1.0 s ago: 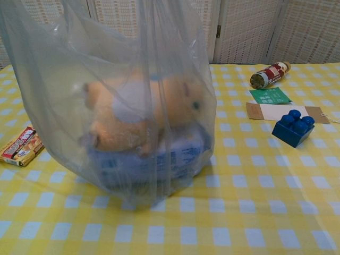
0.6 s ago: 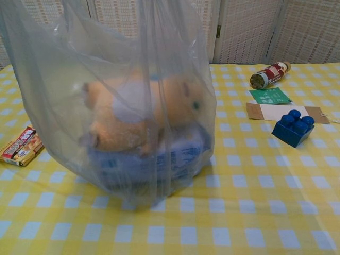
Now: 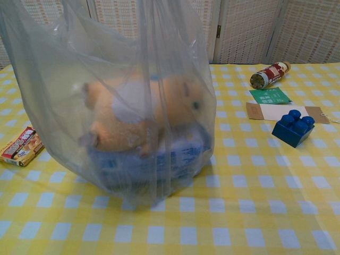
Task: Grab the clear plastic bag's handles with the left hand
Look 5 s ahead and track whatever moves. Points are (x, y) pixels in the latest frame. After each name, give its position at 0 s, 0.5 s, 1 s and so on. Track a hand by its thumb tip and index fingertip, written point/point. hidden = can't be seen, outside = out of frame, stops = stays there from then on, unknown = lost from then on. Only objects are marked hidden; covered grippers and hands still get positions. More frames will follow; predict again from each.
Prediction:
clear plastic bag: (121, 98) (121, 98) (121, 98) (121, 98) (121, 99) (121, 100) (123, 101) (127, 102) stops
black robot hand: outside outside outside (0, 78)/(37, 0) (14, 84)/(63, 0) (44, 90)/(96, 0) (73, 83)/(129, 0) (97, 71)/(165, 0) (103, 35)/(172, 0) (105, 19)/(178, 0) (116, 3)/(194, 0)

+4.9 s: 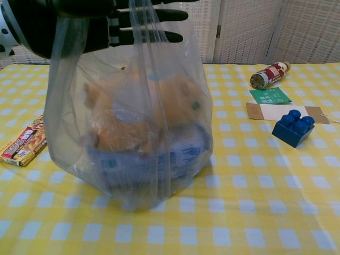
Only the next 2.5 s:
clear plastic bag: (129, 101) (132, 99) (125, 93) (125, 81) (131, 65) (134, 55)
orange plush toy: (142, 110) (141, 110) (138, 107) (134, 83) (131, 45) (129, 22)
blue wipes pack: (150, 155) (149, 155) (144, 153) (142, 133) (142, 102) (142, 83)
black robot hand: (115, 4)/(192, 0) (122, 0)/(200, 0) outside outside outside outside

